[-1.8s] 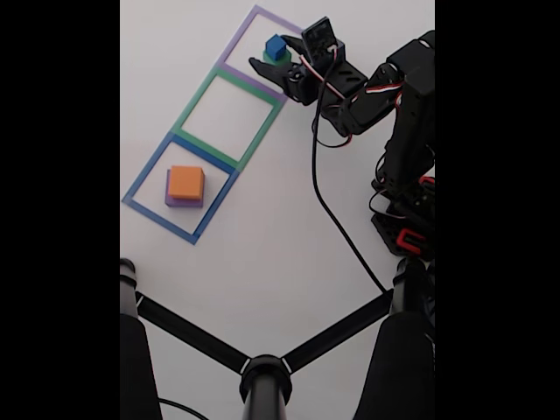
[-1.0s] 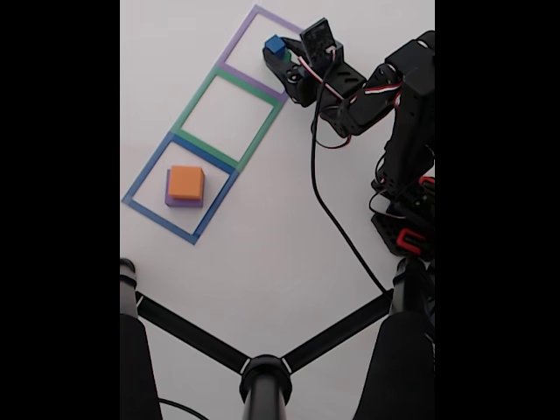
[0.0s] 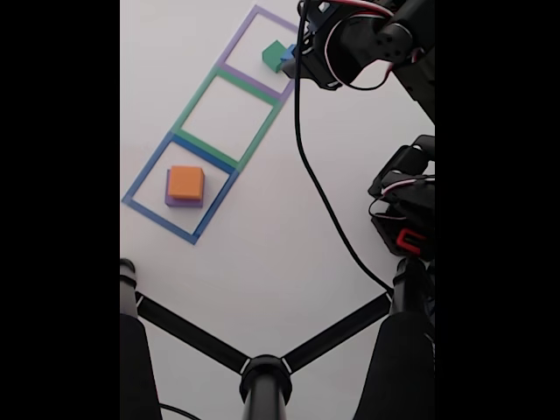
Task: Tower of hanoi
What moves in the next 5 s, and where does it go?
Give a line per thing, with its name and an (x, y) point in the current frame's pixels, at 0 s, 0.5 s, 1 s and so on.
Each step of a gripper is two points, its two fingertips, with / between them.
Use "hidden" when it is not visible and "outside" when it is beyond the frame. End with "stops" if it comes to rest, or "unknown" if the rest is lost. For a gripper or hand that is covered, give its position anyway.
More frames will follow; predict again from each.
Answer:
small blue cube: (291, 55) (270, 74) (249, 93) (232, 107) (235, 104) (237, 108) stops
black robot gripper: (283, 66)/(298, 49) (261, 84)/(276, 67) (240, 102)/(253, 84) (223, 115)/(235, 97) (227, 112)/(239, 95) (229, 115)/(240, 98) (227, 120)/(241, 101) (217, 125)/(237, 96) (240, 99)/(253, 81) (285, 65)/(293, 51) (320, 43)/(331, 25)

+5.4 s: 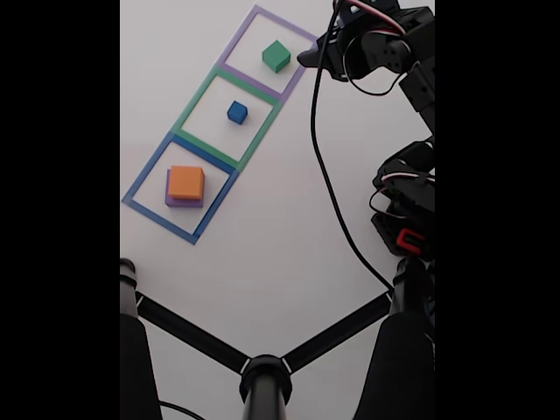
green cube: (277, 56) (277, 56) (277, 56) (277, 56) (277, 55) (276, 50) (283, 45) (290, 69) (270, 115) (228, 146) (199, 169)
black robot gripper: (298, 59)/(326, 39) (281, 78)/(321, 53) (270, 76)/(308, 52) (259, 75)/(295, 50) (262, 63)/(287, 46) (263, 56)/(286, 41) (270, 53)/(293, 34) (280, 83)/(300, 56) (262, 132)/(278, 100) (219, 162)/(231, 131) (190, 183)/(199, 153)

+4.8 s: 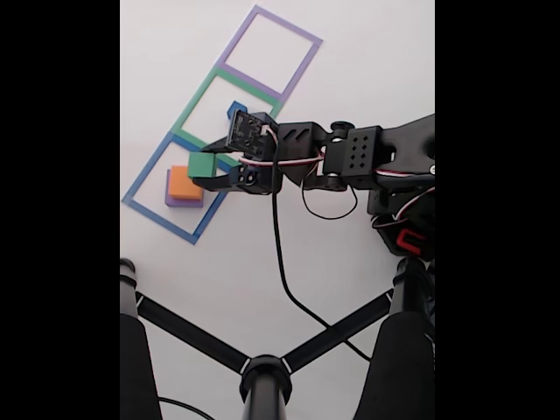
green cube: (202, 165) (194, 175) (185, 177) stops
black robot gripper: (193, 180)/(202, 150) (186, 188)/(194, 158) (176, 189)/(183, 160) (173, 197)/(179, 160) (169, 176)/(178, 138) (214, 119)/(221, 97) (274, 73)/(283, 59) (293, 75)/(313, 51) (257, 109)/(283, 78) (242, 122)/(267, 88) (232, 126)/(255, 93)

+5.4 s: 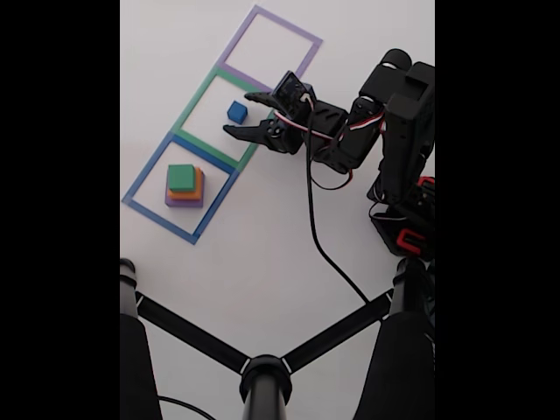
small blue cube: (237, 112) (237, 112) (238, 110) (231, 109) (233, 103) (244, 94) (228, 119) (206, 142) (180, 157) (179, 166) (181, 167)
black robot gripper: (224, 128)/(245, 96) (222, 126)/(242, 98) (228, 117)/(241, 100) (221, 116)/(234, 99) (224, 114)/(236, 94) (236, 110)/(248, 87) (221, 134)/(230, 109) (200, 156)/(208, 130) (170, 168)/(177, 143) (169, 177)/(174, 154) (170, 179)/(175, 156)

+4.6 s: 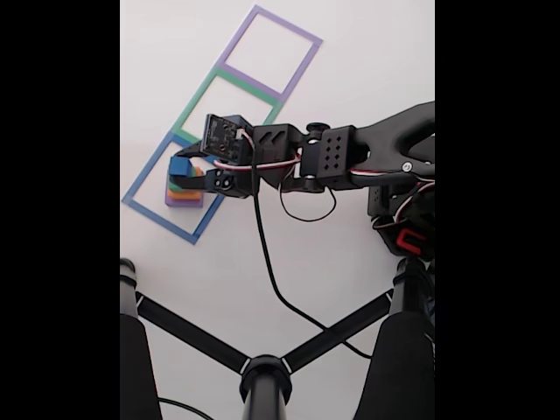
black robot gripper: (170, 178)/(175, 156) (170, 179)/(175, 156) (171, 179)/(176, 157) (163, 187)/(168, 152) (162, 170)/(167, 136) (193, 127)/(197, 109) (239, 97)/(243, 84) (263, 67)/(269, 59) (282, 81)/(285, 83) (282, 97)/(284, 99) (278, 102)/(280, 104)

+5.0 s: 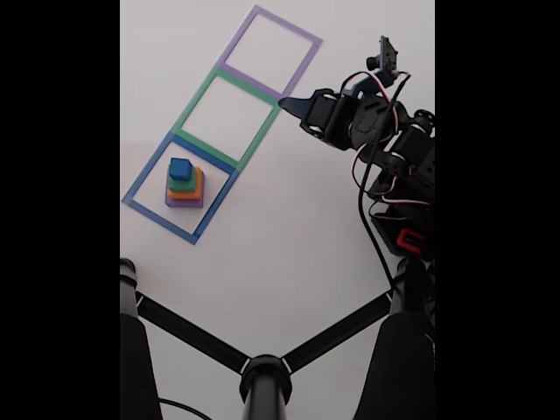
black robot gripper: (278, 102)/(280, 104) (284, 111)/(286, 113) (288, 117)/(290, 119) stops

